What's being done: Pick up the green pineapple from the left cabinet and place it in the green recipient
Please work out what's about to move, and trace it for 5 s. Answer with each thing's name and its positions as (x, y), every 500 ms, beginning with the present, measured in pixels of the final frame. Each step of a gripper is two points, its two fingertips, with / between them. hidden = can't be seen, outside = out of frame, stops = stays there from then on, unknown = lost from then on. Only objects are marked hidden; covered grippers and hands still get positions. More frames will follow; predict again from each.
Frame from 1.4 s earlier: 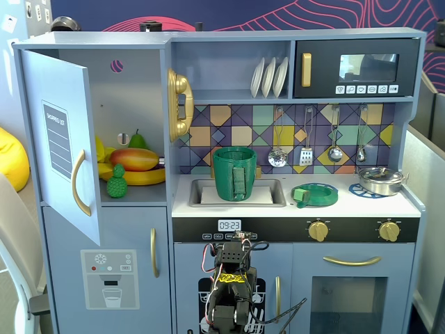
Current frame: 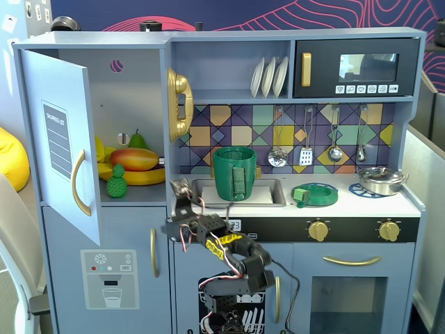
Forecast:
green toy pineapple: (117, 182) (117, 182) (117, 182) (117, 182) (116, 181) (115, 181) (116, 179) (137, 164) hidden hidden hidden
gripper: (171, 220)/(171, 220) (138, 185)/(134, 186) (128, 177)/(105, 183) (127, 175)/(101, 184) (125, 175)/(99, 183) (120, 172)/(94, 181) (118, 172)/(112, 174) (129, 157)/(124, 161) (186, 136)/(180, 139) (241, 124)/(235, 125) (240, 128)/(234, 129)

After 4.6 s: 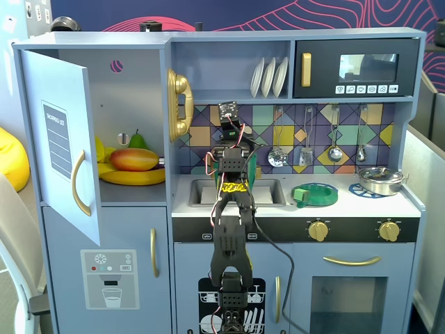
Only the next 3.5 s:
gripper: (243, 125)/(237, 126) (238, 128)/(232, 129) (238, 129)/(216, 131) (237, 130)/(208, 134) (242, 181)/(220, 183) (243, 250)/(243, 250) (242, 304)/(242, 304) (243, 305)/(237, 304)

